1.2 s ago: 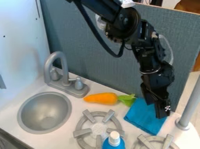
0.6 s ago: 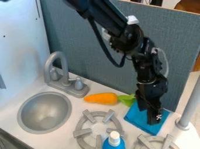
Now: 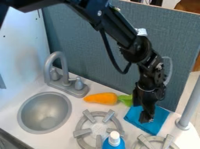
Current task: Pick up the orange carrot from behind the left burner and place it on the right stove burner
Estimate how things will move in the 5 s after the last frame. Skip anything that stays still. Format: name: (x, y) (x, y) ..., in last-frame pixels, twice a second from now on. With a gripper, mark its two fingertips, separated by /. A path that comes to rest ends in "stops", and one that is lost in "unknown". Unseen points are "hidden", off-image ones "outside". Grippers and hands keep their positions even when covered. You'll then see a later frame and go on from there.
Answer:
orange toy carrot: (110, 99) (110, 99) (110, 99) (110, 99) (110, 99) (112, 97) (115, 91) (123, 85) (145, 100) (161, 123) (162, 136)
black robot gripper: (144, 123)/(136, 106) (126, 110)/(118, 96) (110, 102)/(103, 89) (102, 102)/(95, 89) (100, 102)/(94, 90) (102, 102)/(97, 92) (105, 98)/(100, 90) (113, 94)/(109, 86) (137, 111)/(130, 104) (159, 137)/(145, 131) outside

